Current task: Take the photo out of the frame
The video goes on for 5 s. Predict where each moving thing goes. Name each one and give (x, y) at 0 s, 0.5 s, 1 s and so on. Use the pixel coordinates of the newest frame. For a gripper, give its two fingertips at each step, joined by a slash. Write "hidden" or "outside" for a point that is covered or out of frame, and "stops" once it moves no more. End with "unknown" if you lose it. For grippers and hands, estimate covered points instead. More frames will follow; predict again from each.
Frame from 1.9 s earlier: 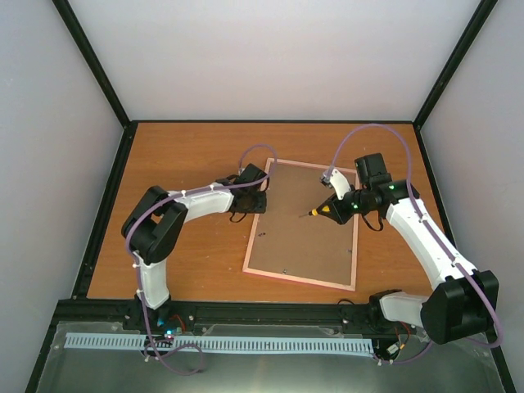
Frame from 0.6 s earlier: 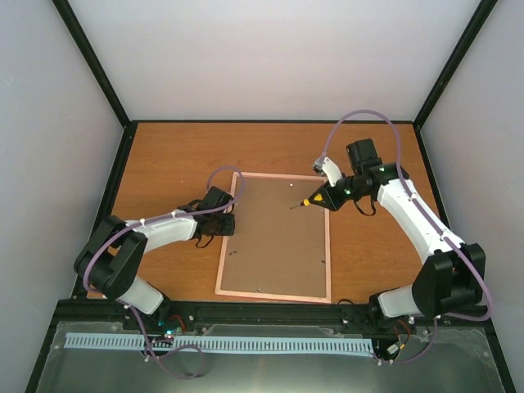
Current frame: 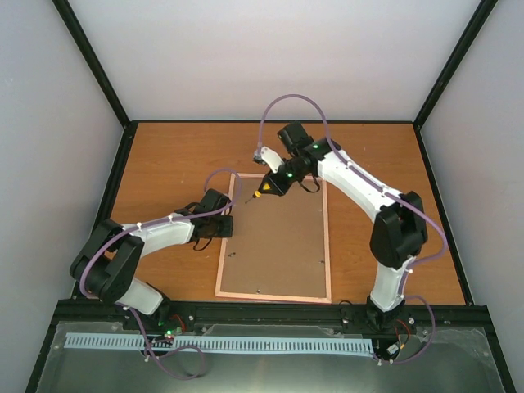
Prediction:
yellow and black screwdriver: (260, 192) (255, 194) (251, 195) (247, 196) (247, 195) (247, 194) (248, 192) (260, 191) (283, 203) (305, 225) (313, 231)
robot's right gripper: (260, 191)/(262, 189) (248, 195)/(251, 192) (248, 195)/(250, 193) (246, 194)/(248, 192) (246, 193)/(249, 191) (247, 192)/(249, 190) (248, 190)/(250, 188) (258, 184)/(261, 181) (292, 194)/(295, 192) (308, 230)/(309, 226) (311, 234)/(312, 230)

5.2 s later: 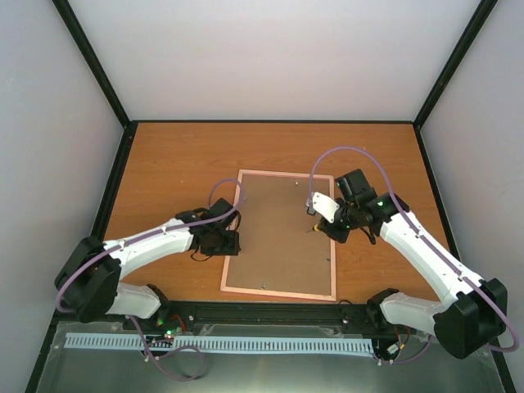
pink wooden picture frame: (282, 232) (282, 232) (291, 224) (290, 216) (292, 216) (292, 216) (295, 215) (296, 212) (293, 214) (294, 222) (294, 222)
yellow and black screwdriver: (319, 227) (332, 215) (340, 210) (346, 199) (353, 186) (356, 186) (359, 193) (361, 208) (356, 228) (342, 232) (316, 200)
robot's left gripper: (222, 249)/(238, 248) (219, 266)/(229, 265) (231, 247)/(235, 247) (229, 220)/(235, 223) (219, 198)/(237, 200) (223, 241)/(239, 238) (226, 239)/(242, 234) (222, 215)/(236, 211) (220, 198)/(234, 195) (211, 201)/(227, 197) (227, 228)/(241, 225)
robot's right gripper: (320, 227)/(322, 223) (332, 215)/(334, 211) (339, 209)/(341, 205) (347, 204)/(349, 200) (351, 188)/(353, 185) (356, 191)/(358, 187) (361, 196)/(363, 192) (362, 208)/(364, 204) (354, 230)/(355, 226) (347, 237)/(348, 233) (312, 196)/(314, 193)

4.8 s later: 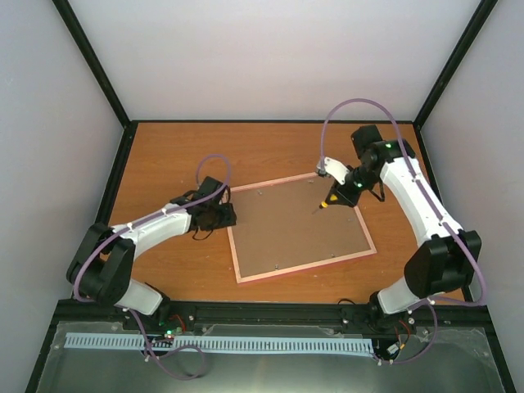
pink wooden picture frame: (294, 222) (294, 222) (297, 226) (301, 231) (304, 235) (305, 236) (305, 236) (304, 236) (303, 237) (294, 230) (292, 224)
yellow and black screwdriver: (326, 203) (297, 193) (282, 199) (267, 204) (253, 210) (252, 212) (252, 211) (258, 210) (275, 209) (324, 196) (355, 171)
robot's left gripper: (221, 221)/(235, 217) (229, 238)/(241, 235) (232, 239)/(236, 238) (233, 239)/(238, 239) (236, 239)/(240, 239) (237, 239)/(241, 238) (237, 239)/(241, 238) (237, 239)/(241, 238) (235, 239)/(239, 238) (224, 222)/(228, 222) (228, 189)/(241, 190)
robot's right gripper: (327, 203)/(329, 199) (299, 192)/(301, 189) (291, 194)/(293, 191) (266, 207)/(267, 205) (253, 208)/(254, 205) (252, 211)/(253, 208) (252, 210)/(254, 207) (254, 207)/(256, 205) (274, 207)/(276, 204) (333, 195)/(336, 193) (363, 168)/(366, 166)

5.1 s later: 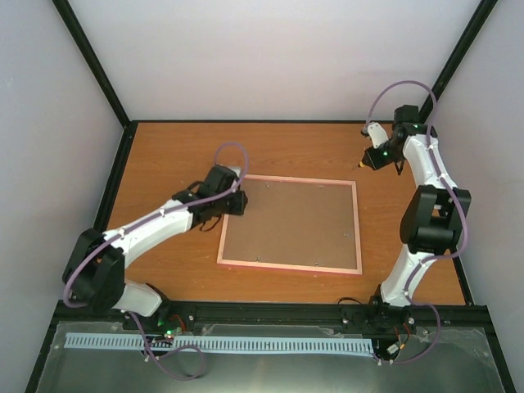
pink wooden picture frame: (292, 222) (292, 222) (292, 222) (292, 223) (292, 223) (282, 219) (272, 217) (270, 216) (275, 217) (293, 225) (298, 228)
yellow and black screwdriver: (363, 164) (360, 169) (360, 173) (360, 185) (359, 201) (350, 217) (341, 231) (340, 235) (338, 229) (326, 208) (297, 191)
robot's left gripper: (237, 200)/(247, 201) (251, 252)/(251, 252) (251, 273)/(251, 273) (233, 265)/(233, 265) (222, 236)/(222, 236) (223, 205)/(223, 205) (225, 199)/(231, 198) (216, 203)/(227, 201) (226, 207)/(229, 207) (245, 210)/(249, 210) (251, 213)/(254, 213)
robot's right gripper: (364, 163)/(367, 161) (360, 168)/(363, 167) (360, 173)/(363, 172) (361, 186)/(364, 184) (361, 202)/(363, 200) (352, 218)/(354, 216) (337, 232)/(340, 229) (341, 234)/(343, 231) (341, 227)/(344, 224) (330, 209)/(333, 207) (297, 191)/(299, 189)

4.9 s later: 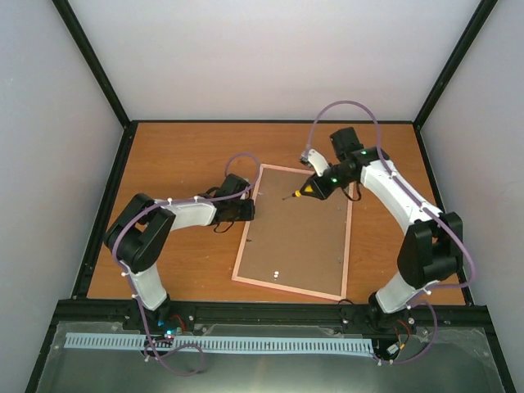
yellow and black screwdriver: (300, 192) (275, 185) (274, 190) (273, 190) (272, 190) (271, 188) (280, 190) (291, 204) (292, 222) (290, 230) (274, 229)
robot's left gripper: (250, 213)/(254, 212) (251, 214)/(255, 213) (250, 215)/(254, 214) (250, 215)/(253, 215) (250, 215)/(253, 215) (250, 215)/(253, 215) (250, 215)/(253, 215) (242, 220)/(253, 219) (236, 254)/(249, 255) (240, 260)/(246, 260) (242, 260)/(245, 260)
robot's right gripper: (303, 193)/(305, 191) (276, 185)/(279, 183) (275, 191)/(277, 189) (273, 190)/(275, 188) (272, 190)/(274, 188) (272, 188)/(275, 186) (279, 189)/(282, 187) (293, 203)/(295, 200) (295, 229)/(297, 226) (292, 230)/(294, 227) (275, 227)/(277, 224)

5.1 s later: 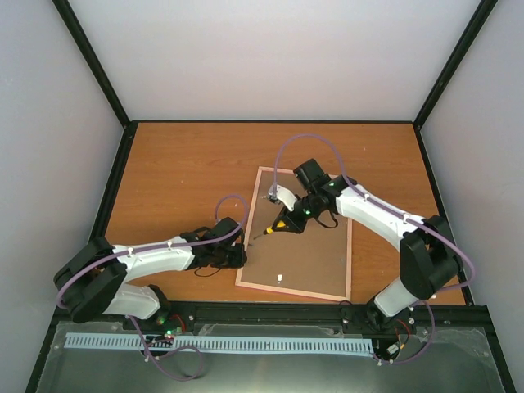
yellow and black screwdriver: (272, 228) (267, 239) (265, 238) (264, 237) (264, 236) (264, 236) (262, 236) (265, 234) (272, 231) (270, 228) (267, 227)
robot's right gripper: (273, 229)/(275, 226) (268, 240)/(269, 237) (267, 238)/(268, 234) (266, 235)/(268, 232) (266, 234)/(267, 231) (264, 236)/(266, 233) (263, 235)/(265, 232) (267, 231)/(269, 228) (275, 233)/(277, 230) (268, 224)/(270, 220) (271, 232)/(272, 228)

